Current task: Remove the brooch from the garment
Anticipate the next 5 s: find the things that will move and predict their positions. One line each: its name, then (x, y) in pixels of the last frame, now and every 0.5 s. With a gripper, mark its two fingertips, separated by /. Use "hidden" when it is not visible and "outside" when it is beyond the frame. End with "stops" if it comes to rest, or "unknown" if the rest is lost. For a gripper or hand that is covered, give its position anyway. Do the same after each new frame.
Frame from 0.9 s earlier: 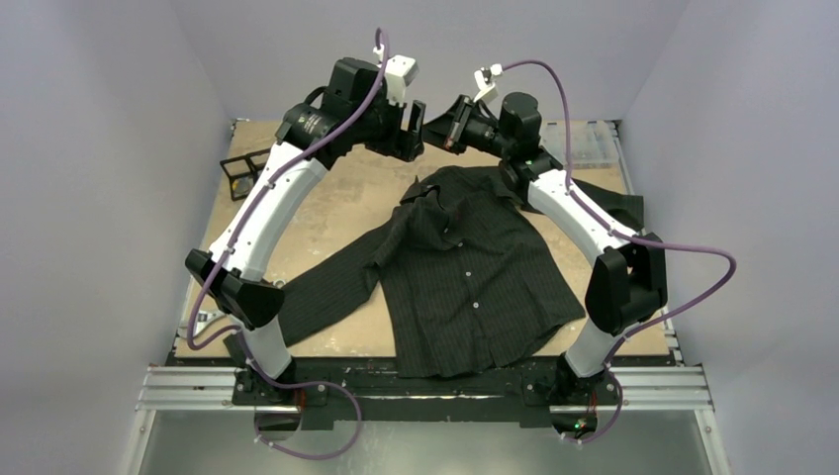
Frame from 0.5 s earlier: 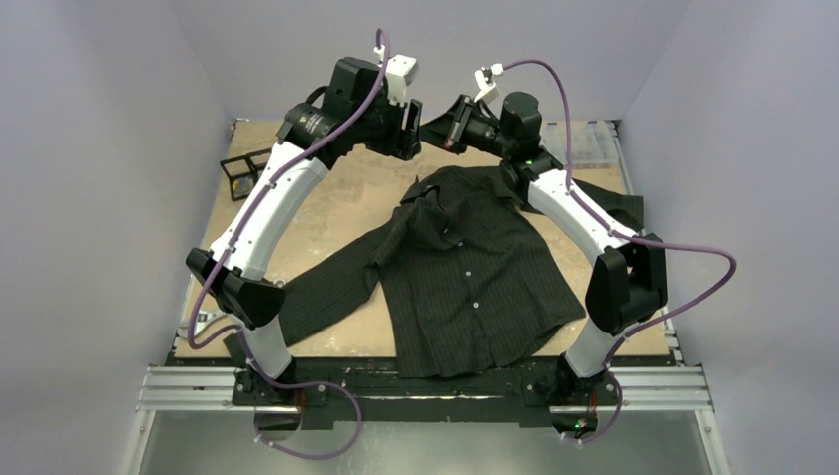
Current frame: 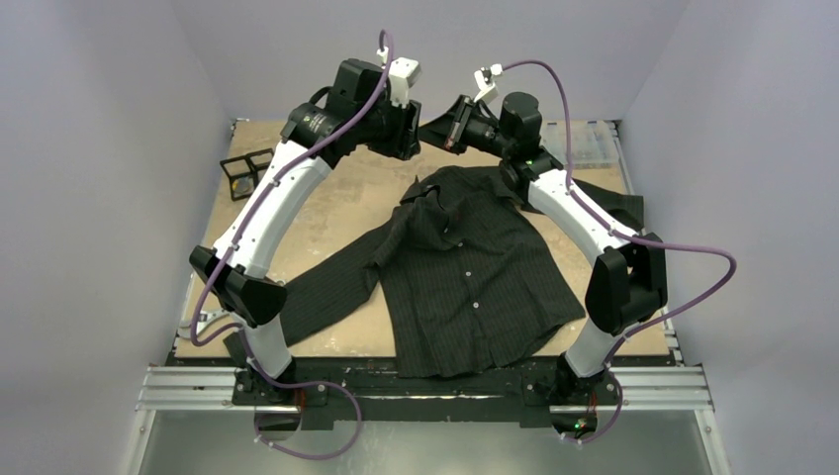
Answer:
orange brooch: hidden hidden (294, 181) (267, 175) (265, 168) (263, 170) (262, 170) (265, 174) (268, 180) (270, 182) hidden
robot's left gripper: (400, 142)/(418, 148) (393, 144)/(410, 149) (288, 179)/(305, 175) (258, 177)/(274, 172) (257, 169)/(272, 166) (255, 173)/(271, 169) (256, 172)/(271, 169) (254, 170)/(270, 166) (250, 173)/(275, 168) (255, 188)/(263, 187) (265, 186)/(268, 188)
robot's right gripper: (412, 133)/(412, 133) (409, 124)/(424, 134) (439, 106)/(454, 115) (440, 114)/(455, 123) stops

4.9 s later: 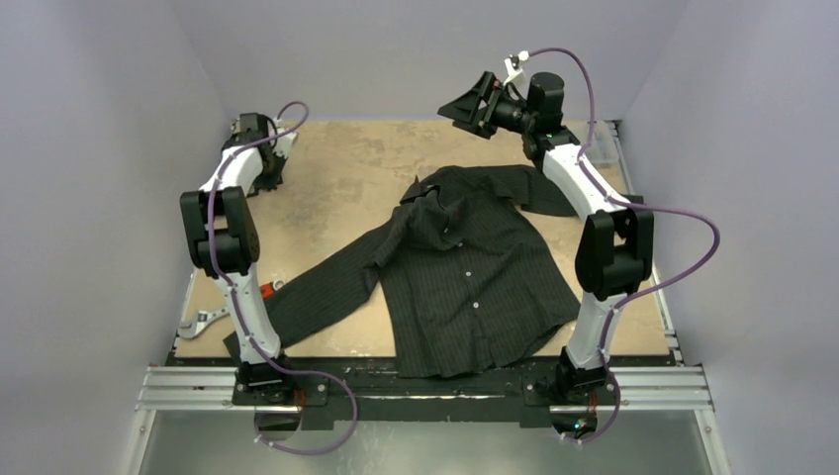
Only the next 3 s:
robot's left gripper: (265, 189)/(267, 190) (267, 191)/(268, 192) (268, 189)/(269, 190) (269, 185)/(270, 186) (269, 182)/(270, 183) (268, 173)/(269, 174) (286, 147)/(296, 156)

